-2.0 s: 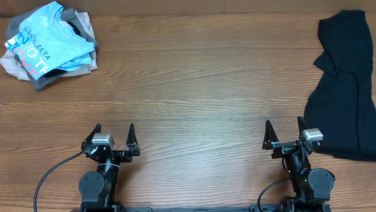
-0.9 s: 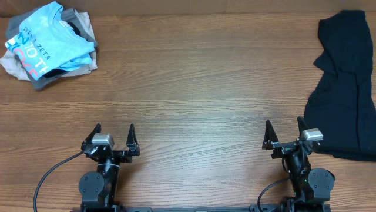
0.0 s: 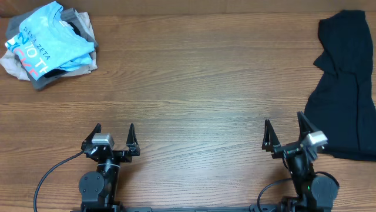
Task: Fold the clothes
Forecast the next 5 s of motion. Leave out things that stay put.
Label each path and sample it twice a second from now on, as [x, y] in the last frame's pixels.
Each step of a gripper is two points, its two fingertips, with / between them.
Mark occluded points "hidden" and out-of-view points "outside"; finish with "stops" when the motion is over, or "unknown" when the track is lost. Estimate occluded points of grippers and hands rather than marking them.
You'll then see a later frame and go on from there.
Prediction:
black t-shirt: [345, 94] [345, 94] [345, 94] [345, 94] [345, 94] [345, 94] [343, 94] [340, 94] [324, 94] [275, 94] [210, 99]
robot's right gripper: [266, 122]/[297, 113] [260, 141]/[291, 117] [293, 58]/[333, 52] [308, 29]/[339, 33] [308, 47]/[334, 53] [306, 54]/[326, 61] [307, 58]/[324, 63] [317, 62]/[318, 62] [289, 53]/[289, 53] [208, 59]/[208, 59] [145, 98]/[147, 97]

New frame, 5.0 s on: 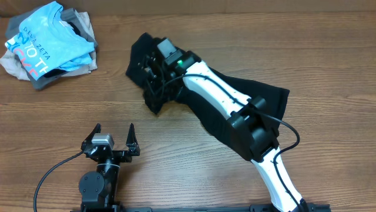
black t-shirt: [210, 99] [209, 98] [209, 98] [209, 98] [209, 98] [209, 98] [209, 98] [207, 84] stops
robot's right gripper: [145, 98]/[147, 97] [145, 92]/[165, 86] [177, 54]/[196, 50] [162, 65]/[179, 59] [164, 66]/[178, 61] [168, 67]/[169, 67] [174, 67]/[174, 67] [230, 18]/[232, 17] [258, 15]/[285, 19] [252, 19]/[278, 28] [279, 26]/[310, 39]

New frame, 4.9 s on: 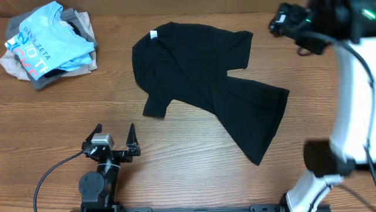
black t-shirt: [207, 84] [207, 84] [207, 84] [207, 84] [207, 84] [207, 84] [206, 85] [198, 88] [195, 89] stops
robot's left gripper: [101, 124]/[132, 123] [102, 112]/[136, 118] [124, 93]/[152, 93] [142, 105]/[171, 106] [148, 107]/[174, 111] [147, 105]/[171, 109] [156, 107]/[156, 107] [144, 96]/[144, 96] [140, 96]/[141, 96] stops
robot's right gripper: [269, 28]/[297, 40] [298, 41]/[335, 55] [284, 62]/[319, 75] [280, 60]/[314, 73] [281, 60]/[316, 73] [282, 60]/[317, 73] [282, 59]/[317, 73] [263, 73]/[293, 85] [230, 128]/[257, 134] [215, 159]/[241, 159] [218, 161]/[239, 162]

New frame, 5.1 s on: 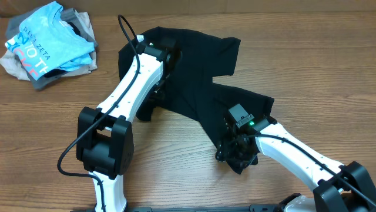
black t-shirt: [194, 90] [194, 90] [194, 90] [194, 90] [194, 90] [194, 90] [194, 89] [193, 85] [202, 83] [215, 82] [224, 82]
robot's left gripper: [140, 95]/[141, 96] [137, 96]/[147, 97] [137, 111]/[151, 112] [133, 107]/[145, 106] [137, 116]/[144, 115] [135, 117]/[142, 116] [135, 116]/[142, 115] [135, 112]/[135, 112] [131, 109]/[131, 109] [130, 106]/[130, 106] [128, 103]/[129, 102]
robot's right gripper: [219, 163]/[240, 163] [223, 167]/[241, 167] [222, 165]/[240, 166] [221, 164]/[239, 165] [222, 163]/[237, 164] [224, 162]/[235, 162] [226, 163]/[233, 164] [239, 154]/[239, 154] [267, 84]/[267, 84] [320, 31]/[331, 43] [301, 52]/[323, 73]

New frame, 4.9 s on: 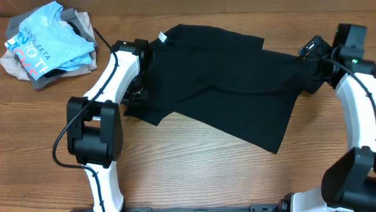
black t-shirt: [223, 82] [226, 82] [226, 82] [226, 82] [226, 82] [226, 82] [226, 82] [226, 82] [224, 80] [222, 78] [216, 71]
robot's left gripper: [129, 104]/[130, 104] [129, 99]/[131, 99] [130, 98]/[132, 97] [130, 98]/[132, 97] [130, 99]/[131, 99] [120, 97]/[146, 95] [113, 104]/[134, 102] [118, 107]/[138, 109] [128, 109]/[132, 109] [132, 108]/[132, 108] [133, 71]/[133, 71]
robot's right gripper: [304, 50]/[326, 69] [269, 101]/[292, 121] [267, 133]/[288, 154] [264, 142]/[280, 160] [270, 150]/[270, 150] [272, 142]/[272, 142] [272, 140]/[272, 140] [272, 139]/[272, 139] [272, 138]/[272, 138] [278, 122]/[278, 122] [312, 72]/[312, 72]

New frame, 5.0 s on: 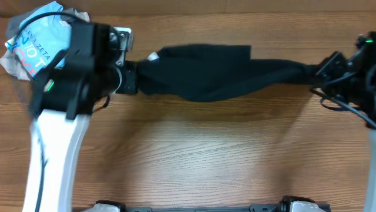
black t-shirt: [216, 71] [225, 101] [220, 73] [208, 14] [206, 27] [206, 43] [221, 60] [225, 101] [220, 88] [215, 76] [211, 82]
robot's left gripper: [133, 71]/[133, 71] [91, 70]/[91, 70] outside outside [111, 20]/[111, 20] [132, 52]/[132, 52] [151, 46]/[151, 46] [82, 55]/[82, 55] [45, 5]/[45, 5] outside [120, 13]/[148, 11]
robot's right gripper: [312, 72]/[312, 72] [359, 44]/[359, 44] outside outside [312, 15]/[312, 16] [289, 62]/[289, 62] [325, 55]/[325, 55] outside outside [324, 0]/[324, 0] [273, 11]/[293, 28]

